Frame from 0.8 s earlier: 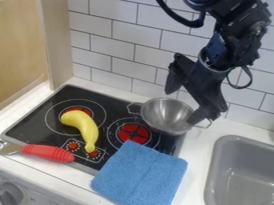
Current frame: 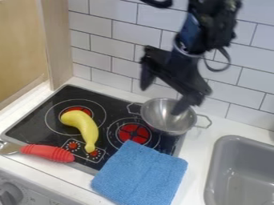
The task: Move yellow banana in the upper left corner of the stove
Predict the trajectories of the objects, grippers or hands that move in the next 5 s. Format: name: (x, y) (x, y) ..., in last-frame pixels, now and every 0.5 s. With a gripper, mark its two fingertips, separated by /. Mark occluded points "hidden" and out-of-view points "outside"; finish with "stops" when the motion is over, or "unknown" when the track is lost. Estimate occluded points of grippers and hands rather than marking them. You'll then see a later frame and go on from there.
yellow banana: (83, 126) (83, 126) (83, 126) (83, 126) (83, 126) (83, 128) (85, 121) (87, 103) (82, 88) (77, 88) (76, 89)
black robot gripper: (143, 89)/(173, 114) (91, 93)/(132, 102) (66, 115)/(108, 112) (62, 130)/(101, 121) (66, 137)/(103, 127) (73, 141)/(98, 134) (77, 133)/(99, 127) (80, 116)/(101, 109) (77, 102)/(97, 96) (73, 101)/(91, 96) (73, 101)/(93, 95)

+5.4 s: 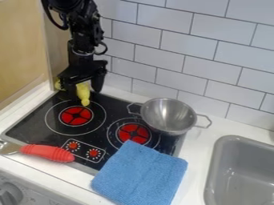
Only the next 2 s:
black robot gripper: (73, 101)/(97, 92) (70, 98)/(95, 91) (66, 83)/(93, 76) (64, 78)/(91, 71) (63, 79)/(91, 71)

